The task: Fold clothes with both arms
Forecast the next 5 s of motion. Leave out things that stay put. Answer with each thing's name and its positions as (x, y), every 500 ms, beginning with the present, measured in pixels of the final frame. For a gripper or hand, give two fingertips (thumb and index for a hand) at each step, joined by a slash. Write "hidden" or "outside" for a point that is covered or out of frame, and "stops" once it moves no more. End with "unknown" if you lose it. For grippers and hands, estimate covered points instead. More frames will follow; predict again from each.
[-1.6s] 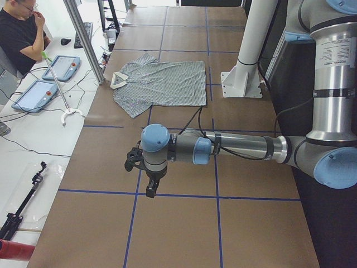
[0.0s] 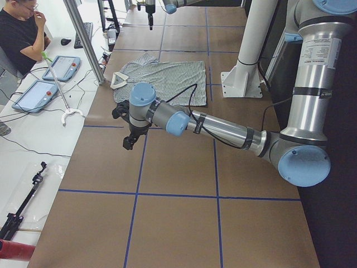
robot's left gripper: (131, 148)/(144, 134) (129, 136)/(140, 122) (129, 134)/(140, 120) (129, 133)/(140, 120) (129, 133)/(139, 119) (128, 131)/(139, 117) stops
robot's right gripper: (152, 31)/(151, 26) (147, 44)/(147, 40) (148, 54)/(148, 48) (147, 56)/(147, 51) (147, 57)/(147, 52) (147, 57)/(147, 52) (147, 56)/(147, 55) (147, 56)/(146, 56) (146, 56)/(146, 56) (140, 67)/(140, 67) (138, 70)/(138, 70)

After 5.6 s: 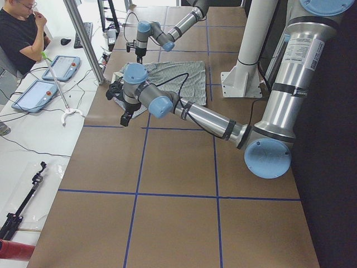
robot's left gripper: (127, 124)/(135, 110) (134, 113)/(136, 101) (133, 117)/(134, 105) (134, 118)/(134, 106) (133, 119)/(134, 109) (133, 120)/(133, 110) (133, 119)/(133, 112) (133, 111)/(133, 111) (135, 91)/(135, 91) (135, 84)/(135, 84) (136, 86)/(135, 81)
robot's right gripper: (139, 72)/(139, 70) (145, 67)/(146, 62) (155, 55)/(156, 50) (157, 49)/(157, 44) stops

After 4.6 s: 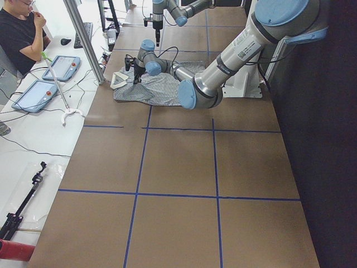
robot's left gripper: (135, 84)/(135, 84) (136, 86)/(136, 80) (142, 88)/(142, 78) (152, 92)/(152, 81) (159, 88)/(159, 77) (159, 87)/(159, 76) (159, 87)/(159, 76) (159, 87)/(159, 76) (159, 88)/(159, 77) (159, 88)/(159, 77) (169, 91)/(167, 80)
robot's right gripper: (158, 47)/(158, 43) (159, 48)/(158, 43) (162, 48)/(162, 43) (179, 52)/(180, 48) (198, 64)/(199, 58) (203, 66)/(204, 60) (203, 66)/(204, 60) (204, 66)/(205, 60) (204, 65)/(205, 63) (204, 64)/(204, 63) (203, 61)/(203, 61)

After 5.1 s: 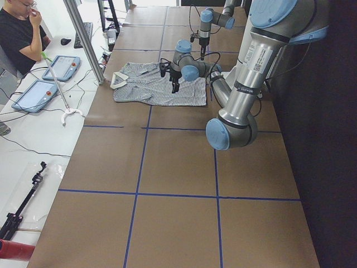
striped polo shirt: (160, 84) (160, 84) (161, 83) (161, 83) (163, 83) (168, 83) (172, 82) (169, 83) (165, 84) (161, 85) (157, 85)
person's hand: (31, 12)/(31, 8) (31, 13)/(31, 9) (31, 13)/(31, 10) (32, 14)/(31, 10) (33, 14)/(31, 10) (32, 13)/(31, 10) (31, 13)/(30, 10) (42, 17)/(43, 15) (53, 22)/(56, 21) (46, 20)/(49, 18) (32, 15)/(35, 11)
robot's left gripper: (174, 93)/(172, 82) (198, 103)/(193, 94) (208, 107)/(202, 99) (207, 109)/(202, 101) (205, 106)/(204, 104) (206, 98)/(206, 98) (220, 89)/(220, 89) (222, 87)/(222, 87) (197, 87)/(197, 87) (170, 92)/(170, 91) (146, 96)/(146, 96)
robot's right gripper: (203, 61)/(203, 61) (203, 60)/(203, 60) (203, 60)/(203, 60) (203, 60)/(203, 60) (203, 60)/(203, 60) (204, 59)/(204, 59) (214, 52)/(214, 52) (212, 50)/(212, 50) (183, 52)/(183, 51) (159, 51)/(159, 51) (146, 55)/(146, 55)

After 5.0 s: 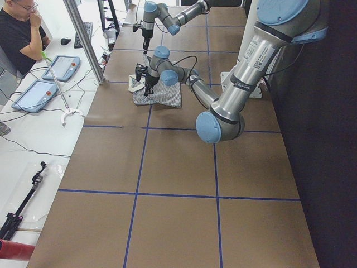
person's hand: (32, 15)/(35, 11) (34, 17)/(37, 14) (36, 18)/(39, 16) (38, 20)/(41, 19) outside outside outside outside outside outside outside
robot's left gripper: (146, 96)/(146, 96) (140, 103)/(140, 102) (140, 101)/(139, 100) (139, 99)/(139, 97) (140, 101)/(139, 92) (142, 97)/(140, 87) stops
robot's right gripper: (146, 55)/(146, 55) (144, 58)/(144, 58) (143, 58)/(143, 58) (142, 59)/(143, 58) (143, 60)/(145, 55) (159, 61)/(162, 57) (173, 66)/(175, 61) (175, 67)/(177, 62) (175, 68)/(177, 62) (175, 66)/(175, 65) (177, 63)/(177, 63)

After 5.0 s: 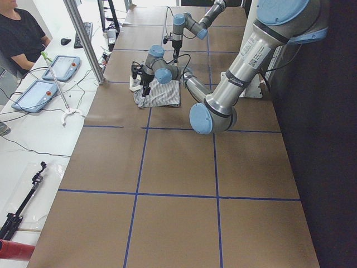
striped polo shirt: (156, 85) (171, 79) (185, 73) (194, 69) (194, 69) (194, 69) (192, 70) (188, 72) (183, 74) (179, 76) (174, 79)
robot's left gripper: (144, 96)/(142, 86) (148, 95)/(145, 85) (150, 93)/(148, 83) (167, 92)/(164, 81) (190, 93)/(186, 83) (197, 94)/(192, 86) (197, 94)/(193, 88) (194, 91)/(194, 91) (183, 92)/(183, 92) (162, 92)/(162, 92) (145, 88)/(145, 87)
robot's right gripper: (177, 63)/(177, 63) (198, 58)/(198, 57) (221, 56)/(221, 56) (212, 55)/(214, 51) (193, 47)/(196, 44) (189, 45)/(193, 42) (188, 44)/(192, 42) (188, 43)/(191, 41) (187, 43)/(191, 41) stops

